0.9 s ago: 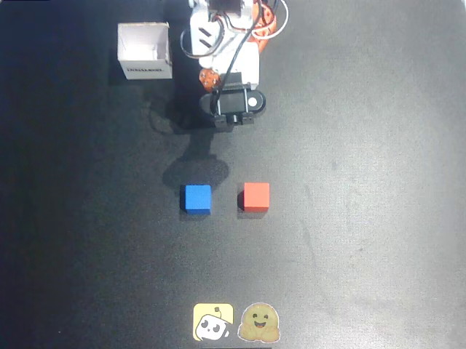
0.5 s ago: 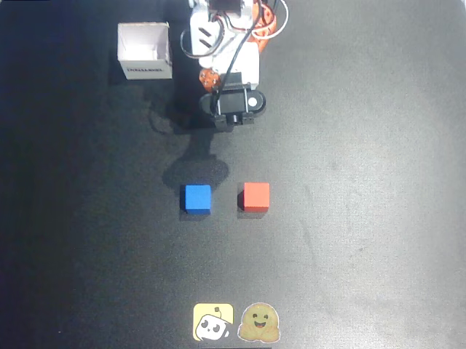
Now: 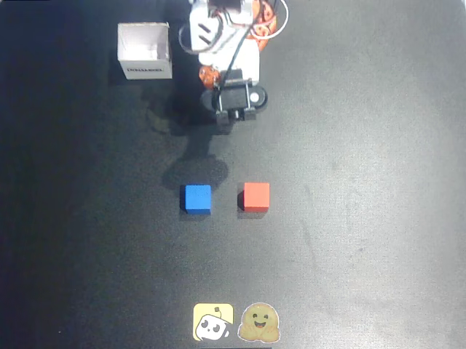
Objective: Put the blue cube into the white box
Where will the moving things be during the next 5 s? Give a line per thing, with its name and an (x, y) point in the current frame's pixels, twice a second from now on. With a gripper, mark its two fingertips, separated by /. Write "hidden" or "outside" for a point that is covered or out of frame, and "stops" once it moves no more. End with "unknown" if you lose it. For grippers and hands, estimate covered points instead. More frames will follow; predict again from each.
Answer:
blue cube: (198, 199) (198, 199) (198, 199) (198, 199) (194, 191) (170, 141) (130, 57) (133, 39) (144, 43) (146, 48) hidden
gripper: (226, 124)/(226, 124) (219, 155)/(219, 155) (206, 199)/(208, 179) (206, 213)/(209, 190) (201, 222)/(203, 209) (150, 142)/(162, 133) (94, 50)/(109, 47) (116, 41)/(132, 39) (119, 42)/(137, 39) (119, 42)/(135, 39) (142, 127)/(142, 127)

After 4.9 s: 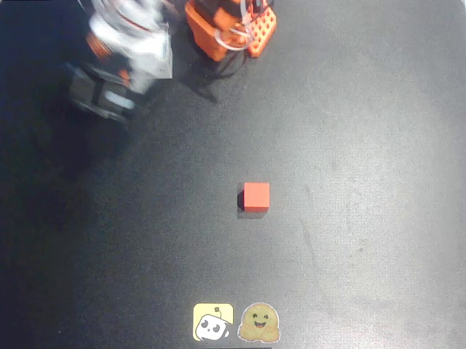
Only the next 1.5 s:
gripper: (115, 104)/(115, 104) (234, 126)/(234, 126) (228, 151)/(228, 151) (228, 125)/(228, 125)

